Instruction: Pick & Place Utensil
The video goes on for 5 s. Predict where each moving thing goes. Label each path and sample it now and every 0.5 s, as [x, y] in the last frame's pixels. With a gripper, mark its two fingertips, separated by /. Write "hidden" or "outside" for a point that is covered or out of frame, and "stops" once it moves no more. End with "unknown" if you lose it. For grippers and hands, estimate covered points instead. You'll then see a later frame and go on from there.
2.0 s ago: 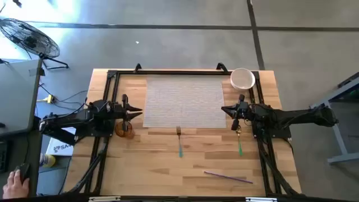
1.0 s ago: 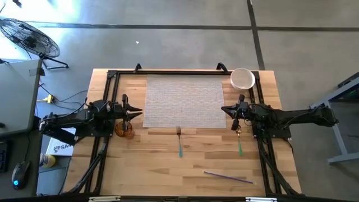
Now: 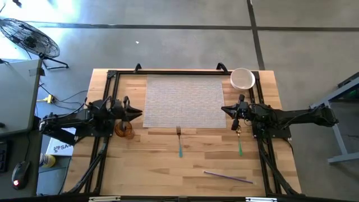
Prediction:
robot's left gripper: [143, 112]/[143, 114] [140, 108]/[140, 110] [138, 111]/[137, 113] [141, 113]/[140, 115] [147, 122]/[146, 124] [147, 138]/[147, 141] [137, 144]/[137, 146] [132, 140]/[131, 143] [127, 134]/[128, 140] [126, 131]/[127, 138] [125, 129]/[127, 136]

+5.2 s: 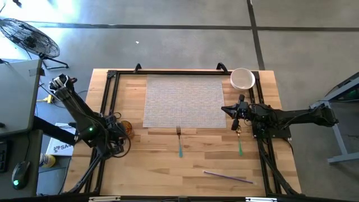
robot's left gripper: [126, 130]/[127, 137] [127, 132]/[128, 136] [127, 134]/[128, 136] [128, 135]/[129, 137] [123, 135]/[126, 144] [113, 138]/[121, 148] [116, 139]/[126, 149] [117, 137]/[127, 146] [121, 134]/[131, 142] [124, 131]/[133, 140] [131, 127]/[138, 139]

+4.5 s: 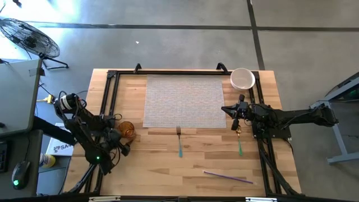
amber drinking glass: [127, 131] [129, 131] [130, 131] [132, 131] [141, 128] [158, 120] [179, 106] [190, 98] stops
robot's left gripper: [124, 131]/[133, 140] [131, 127]/[138, 139] [133, 126]/[139, 138] [134, 127]/[140, 138] [138, 123]/[147, 133] [157, 118]/[166, 128] [178, 102]/[184, 112] [190, 93]/[197, 103] [189, 91]/[197, 101] [189, 93]/[197, 103] [188, 95]/[196, 105]

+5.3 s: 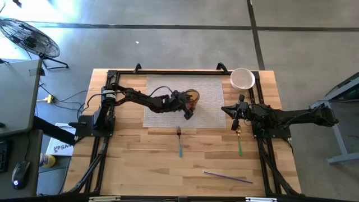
robot's left gripper: [187, 98]/[194, 108] [189, 102]/[195, 112] [182, 103]/[189, 113] [185, 107]/[187, 120] [175, 111]/[175, 125] [167, 113]/[166, 126] [166, 115]/[165, 128] stops
robot's right gripper: [221, 108]/[221, 108] [221, 108]/[221, 108] [221, 108]/[221, 108] [221, 108]/[221, 108] [221, 108]/[221, 108] [221, 108]/[221, 108] [224, 102]/[224, 102] [223, 104]/[223, 104] [213, 112]/[213, 111] [205, 117]/[208, 109] [199, 112]/[205, 102]

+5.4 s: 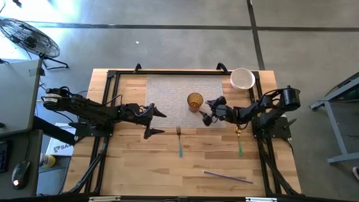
amber drinking glass: [195, 102] [195, 102] [194, 102] [191, 104] [188, 104] [189, 103] [193, 97] [203, 86] [212, 75] stops
robot's right gripper: [199, 112]/[206, 102] [197, 114]/[204, 104] [194, 114]/[199, 103] [188, 112]/[193, 100] [184, 112]/[188, 100] [184, 111]/[188, 99] [190, 94]/[199, 85] [207, 74]/[218, 71] [207, 75]/[219, 72] stops

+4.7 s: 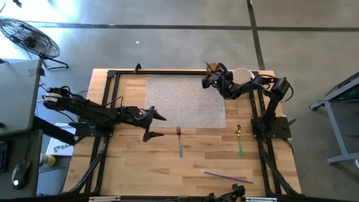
robot's right gripper: [206, 75]/[218, 72] [207, 78]/[219, 74] [206, 81]/[218, 77] [207, 83]/[219, 79] [208, 84]/[220, 80] [212, 97]/[223, 92] [218, 125]/[227, 120] [224, 125]/[232, 121] [231, 95]/[240, 92] [230, 86]/[239, 83] [230, 85]/[237, 83]

